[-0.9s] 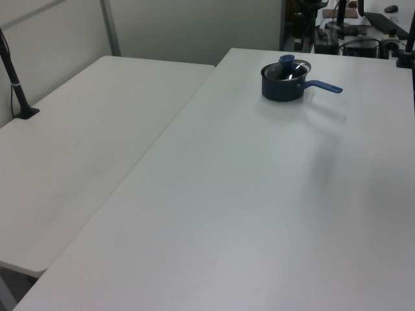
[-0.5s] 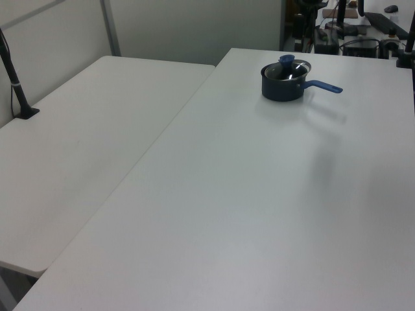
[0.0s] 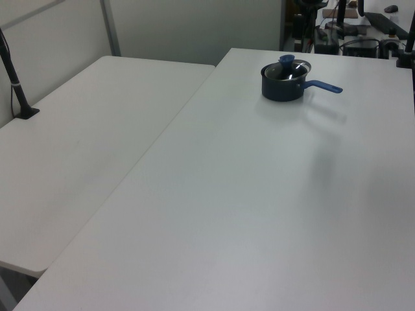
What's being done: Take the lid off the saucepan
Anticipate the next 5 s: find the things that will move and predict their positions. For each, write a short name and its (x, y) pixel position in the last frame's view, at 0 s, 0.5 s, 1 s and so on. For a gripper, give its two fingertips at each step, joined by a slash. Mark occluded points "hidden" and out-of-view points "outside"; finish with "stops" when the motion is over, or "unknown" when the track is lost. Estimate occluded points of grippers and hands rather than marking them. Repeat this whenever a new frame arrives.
glass lid with blue knob: (288, 69) (288, 69) (288, 69) (288, 69) (288, 69) (289, 68) (287, 64) (289, 71) (295, 106) (290, 135) (288, 136)
gripper: (307, 39)/(299, 52) (309, 35)/(306, 48) (303, 40)/(296, 53) (297, 52)/(280, 61) (298, 54)/(279, 60) (298, 58)/(281, 66) (296, 58)/(284, 64) (290, 50)/(278, 56) (303, 95)/(293, 104) (296, 124)/(286, 133) (297, 94)/(278, 106)

